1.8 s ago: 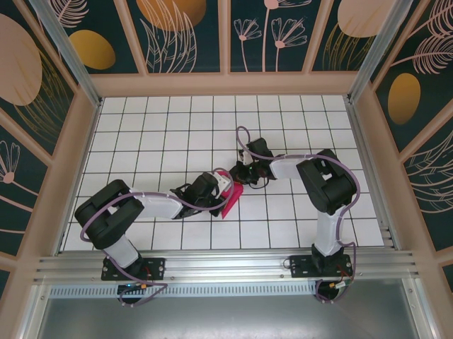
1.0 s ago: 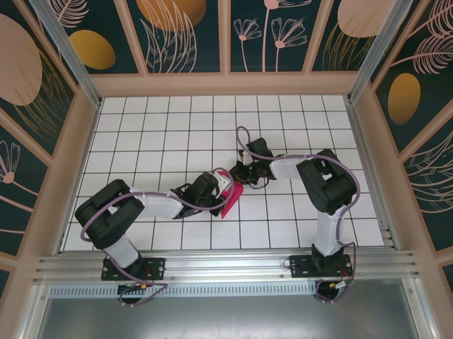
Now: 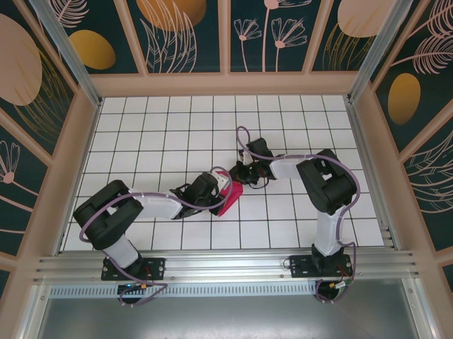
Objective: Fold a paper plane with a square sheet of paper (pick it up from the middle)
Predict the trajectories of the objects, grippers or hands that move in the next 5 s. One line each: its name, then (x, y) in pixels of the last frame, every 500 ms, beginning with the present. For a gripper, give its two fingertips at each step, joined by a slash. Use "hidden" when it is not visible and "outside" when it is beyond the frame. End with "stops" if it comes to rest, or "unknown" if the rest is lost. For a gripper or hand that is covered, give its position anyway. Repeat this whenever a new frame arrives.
robot's right gripper: (229, 179)/(231, 179) (229, 179)/(230, 179) (229, 179)/(230, 179) (229, 179)/(230, 179) (228, 179)/(230, 179) (228, 179)/(230, 179) (230, 172)/(234, 174) (236, 192)/(236, 193) (234, 197)/(235, 197) (236, 190)/(237, 190) (238, 195)/(239, 195)

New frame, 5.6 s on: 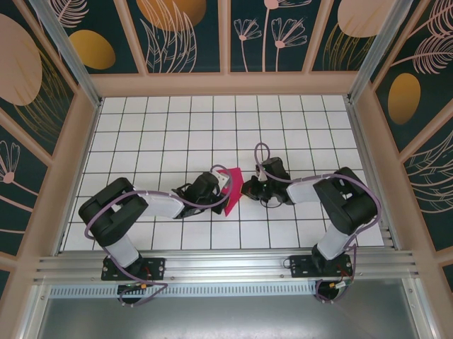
robot's right gripper: (241, 191)/(241, 191) (243, 188)/(244, 188) (243, 185)/(243, 185) (233, 202)/(233, 202) (231, 200)/(232, 201) (228, 202)/(228, 202) (227, 201)/(228, 202) (228, 205)/(229, 205) (226, 208)/(227, 208) stops

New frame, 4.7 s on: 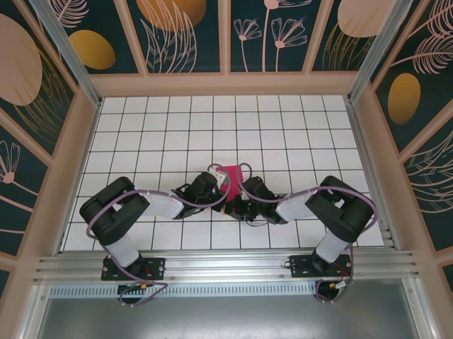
robot's left gripper: (226, 196)/(226, 196) (226, 196)/(226, 196) (226, 196)/(226, 196) (226, 196)/(226, 196) (225, 196)/(226, 196) (225, 196)/(225, 196) (216, 184)/(224, 187) (230, 187)/(230, 188) (227, 190)/(227, 190) (227, 192)/(227, 192) (225, 196)/(225, 196)
robot's right gripper: (224, 211)/(225, 211) (233, 201)/(233, 201) (231, 200)/(232, 200) (235, 191)/(235, 191) (237, 185)/(237, 185) (238, 186)/(239, 186) (238, 178)/(238, 178) (241, 182)/(242, 182) (234, 188)/(234, 188) stops

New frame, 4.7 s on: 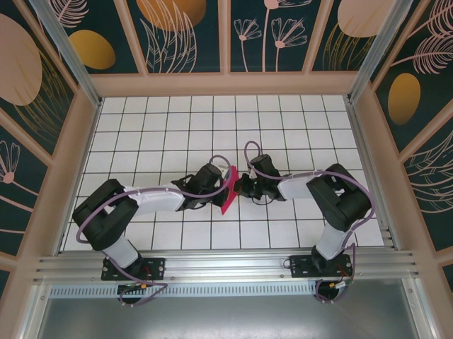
robot's right gripper: (234, 189)/(234, 189) (234, 189)/(234, 189) (230, 204)/(230, 204) (228, 206)/(228, 206) (228, 206)/(228, 206) (225, 206)/(225, 206) (227, 206)/(227, 207) (238, 187)/(238, 187) (236, 183)/(236, 184) (238, 182)/(239, 182) (242, 180)/(242, 180)

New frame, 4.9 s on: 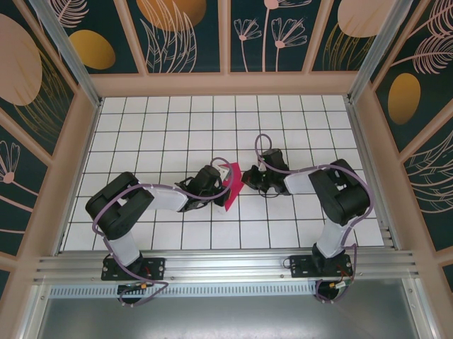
robot's left gripper: (228, 192)/(228, 193) (225, 186)/(228, 187) (225, 184)/(225, 184) (221, 189)/(221, 189) (221, 190)/(221, 190) (218, 186)/(222, 187) (211, 201)/(218, 203) (214, 203)/(220, 205) (212, 200)/(215, 201) (213, 199)/(213, 199) (215, 195)/(215, 195)
robot's right gripper: (242, 179)/(242, 180) (243, 173)/(245, 174) (239, 180)/(245, 183) (232, 182)/(238, 185) (228, 183)/(232, 184) (232, 187)/(233, 187) (225, 189)/(226, 189) (224, 185)/(224, 186) (224, 186)/(226, 187) (222, 179)/(229, 184) (232, 172)/(239, 176)

